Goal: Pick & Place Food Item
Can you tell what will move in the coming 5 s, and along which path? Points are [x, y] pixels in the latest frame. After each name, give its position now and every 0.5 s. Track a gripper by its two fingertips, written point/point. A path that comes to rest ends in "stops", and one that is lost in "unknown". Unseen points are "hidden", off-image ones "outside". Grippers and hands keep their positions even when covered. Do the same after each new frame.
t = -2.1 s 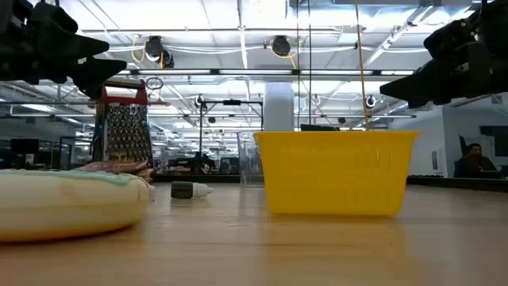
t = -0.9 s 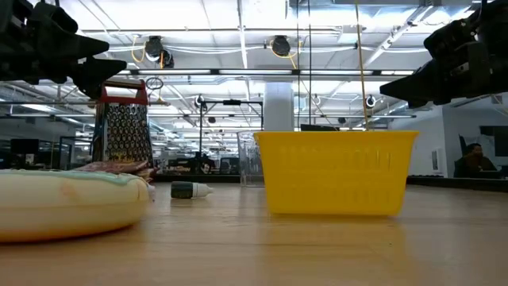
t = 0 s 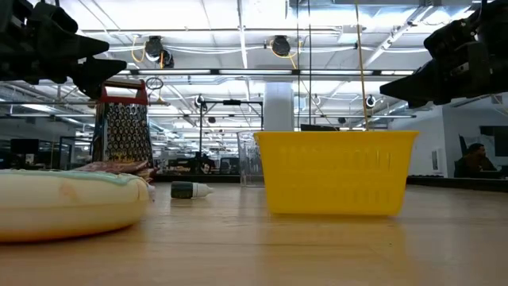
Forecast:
robot's left gripper: [126, 64]/[109, 47] [126, 64]/[109, 47] [126, 64]/[109, 47] [126, 64]/[109, 47] [126, 64]/[109, 47] [130, 68]/[118, 54] [132, 61]/[122, 43] [132, 100]/[135, 78] [93, 145]/[113, 136] [95, 168]/[117, 163] [109, 168]/[116, 167]

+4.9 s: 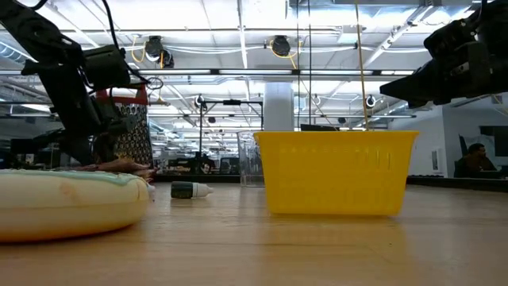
red popcorn packet: [113, 167] [135, 153] [172, 102] [190, 91] [208, 89] [221, 79] [235, 80] [250, 86] [256, 88] [257, 87] [279, 106]
robot's left gripper: [102, 171]/[114, 169] [142, 139]/[142, 138] [172, 66]/[172, 66] [180, 61]/[180, 61] [200, 60]/[200, 60] [210, 41]/[210, 41] [229, 46]/[229, 46] [245, 53]/[245, 53] [248, 55]/[248, 55] [249, 53]/[250, 53] [227, 40]/[233, 33]
robot's right gripper: [382, 93]/[382, 93] [382, 93]/[382, 93] [382, 93]/[382, 93] [376, 74]/[376, 74] [379, 69]/[378, 69] [371, 62]/[371, 62] [359, 51]/[359, 51] [295, 49]/[300, 57] [273, 60]/[277, 68] [273, 64]/[274, 64] [289, 81]/[289, 81]

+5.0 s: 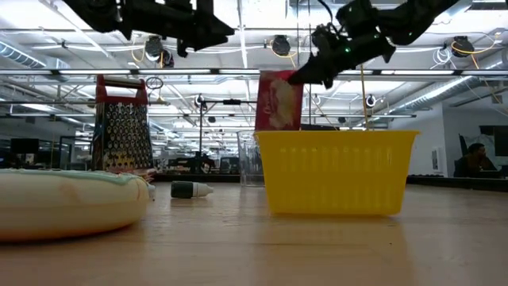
red popcorn packet: [279, 106] [277, 135] [278, 154] [282, 172] [284, 180] stops
red popcorn packet: [118, 175] [118, 175] [118, 175] [118, 175] [118, 175] [118, 175] [118, 175] [121, 175] [124, 175] [128, 174] [128, 174]
robot's left gripper: [227, 40]/[233, 33] [223, 48]/[231, 39] [223, 51]/[231, 42] [222, 58]/[230, 50] [165, 129]/[179, 125] [113, 162]/[133, 161] [100, 162]/[121, 162] [98, 175]/[119, 174] [109, 176]/[129, 173] [121, 169]/[140, 167] [123, 168]/[141, 166]
robot's right gripper: [289, 81]/[289, 81] [284, 113]/[284, 113] [283, 126]/[284, 126] [272, 101]/[277, 91] [284, 76]/[288, 74] [299, 86]/[303, 83] [306, 100]/[310, 98] [307, 98]/[307, 101] [312, 105]/[312, 110] stops

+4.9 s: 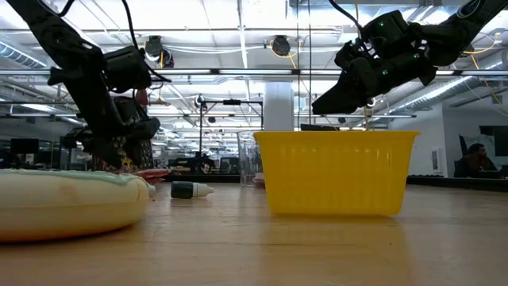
red popcorn packet: [128, 174] [128, 174] [128, 174] [128, 174] [126, 173] [121, 171] [133, 161] [157, 117] [182, 91] [198, 83] [202, 79]
robot's left gripper: [122, 167]/[141, 165] [127, 171]/[145, 168] [125, 173]/[144, 170] [122, 172]/[141, 170] [122, 175]/[140, 173] [126, 182]/[137, 181] [150, 158]/[151, 158] [178, 82]/[178, 82] [197, 54]/[197, 54] [209, 48]/[209, 48] [211, 42]/[211, 42]
robot's right gripper: [313, 105]/[313, 111] [312, 103]/[311, 109] [312, 103]/[311, 109] [312, 103]/[311, 108] [312, 103]/[311, 108] [312, 103]/[311, 108] [312, 103]/[311, 108] [306, 89]/[307, 97] [284, 61]/[285, 70] [253, 50]/[254, 63] [225, 41]/[227, 56]

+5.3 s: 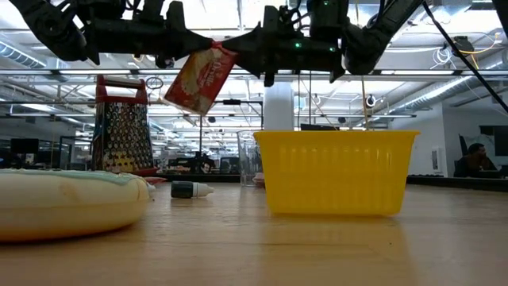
red popcorn packet: [202, 79] [202, 79] [212, 87] [255, 75] [264, 84] [274, 93] [277, 114] [273, 125] [273, 133] [274, 137] [275, 141]
robot's left gripper: [212, 42]/[212, 42] [212, 45]/[212, 45] [199, 45]/[206, 33] [177, 59]/[186, 46] [178, 62]/[187, 49] [178, 62]/[187, 49] [178, 65]/[187, 52] stops
robot's right gripper: [225, 46]/[228, 56] [226, 56]/[226, 57] [232, 59]/[232, 59] [270, 50]/[270, 51] [287, 63]/[287, 63] [287, 66]/[286, 67] [284, 81]/[284, 81] [278, 97]/[278, 98] [281, 107]/[281, 107] [282, 110]/[282, 110] [283, 112]/[283, 112]

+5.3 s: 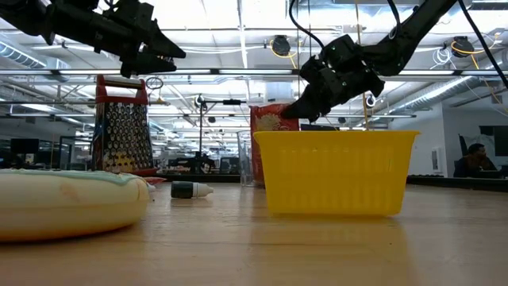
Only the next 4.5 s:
red popcorn packet: [275, 143] [275, 143] [275, 144] [275, 145] [275, 145] [277, 157] [283, 174] stops
robot's left gripper: [177, 68]/[186, 55] [177, 68]/[186, 56] [177, 68]/[186, 56] [177, 69]/[186, 57] [177, 70]/[186, 58] [176, 73]/[185, 60] [175, 77]/[184, 65] [128, 137]/[148, 124] [95, 159]/[122, 152] [102, 178]/[130, 174]
robot's right gripper: [283, 114]/[282, 114] [282, 113]/[282, 113] [282, 114]/[282, 115] [282, 115]/[282, 116] [282, 117]/[282, 117] [283, 121]/[285, 123] [277, 118]/[281, 115] [273, 117]/[276, 116] [272, 117]/[275, 116] [269, 114]/[270, 112]

